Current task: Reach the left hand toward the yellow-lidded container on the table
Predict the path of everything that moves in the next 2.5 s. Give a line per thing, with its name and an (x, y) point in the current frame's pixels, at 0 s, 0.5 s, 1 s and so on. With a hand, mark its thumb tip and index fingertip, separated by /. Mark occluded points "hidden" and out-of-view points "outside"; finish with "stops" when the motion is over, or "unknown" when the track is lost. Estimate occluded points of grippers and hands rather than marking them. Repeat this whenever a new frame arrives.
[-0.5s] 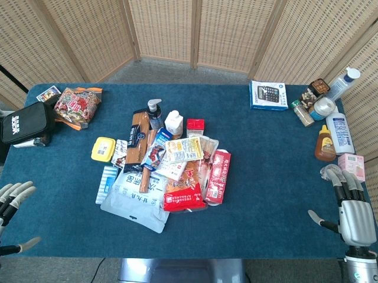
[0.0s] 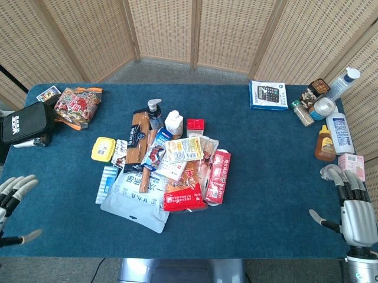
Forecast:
left hand: (41, 231)/(38, 181) (52, 194)/(58, 150) (75, 170)/(85, 131) (96, 165)/(107, 129) (102, 169)/(113, 134) (101, 166)/(110, 137)
right hand: (310, 210)/(329, 169) (311, 210)/(332, 169) (313, 208)/(336, 167) (316, 207)/(341, 166) stops

